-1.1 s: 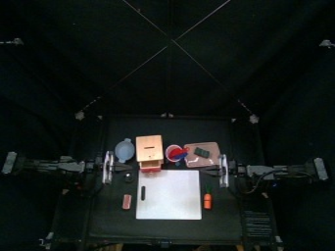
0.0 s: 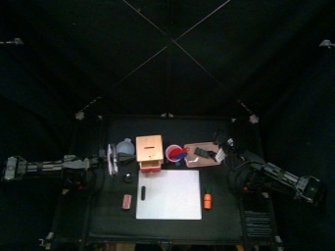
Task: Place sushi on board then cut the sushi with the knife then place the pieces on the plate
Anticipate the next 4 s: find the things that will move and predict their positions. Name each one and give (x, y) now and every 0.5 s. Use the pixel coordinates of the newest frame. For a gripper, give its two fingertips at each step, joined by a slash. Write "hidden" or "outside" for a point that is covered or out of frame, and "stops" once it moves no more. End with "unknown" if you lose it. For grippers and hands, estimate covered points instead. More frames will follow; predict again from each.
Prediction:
dark green toy sushi roll: (202, 152) (202, 152) (202, 152) (202, 152) (202, 152) (201, 158) (198, 174) (192, 181) (184, 184)
right gripper: (208, 151)/(207, 154) (206, 153)/(203, 158) (204, 153)/(200, 160) (202, 150)/(199, 157) (202, 150)/(200, 155) (202, 156)/(199, 161) (199, 172)/(196, 177) (193, 179)/(190, 183) (185, 182)/(182, 186)

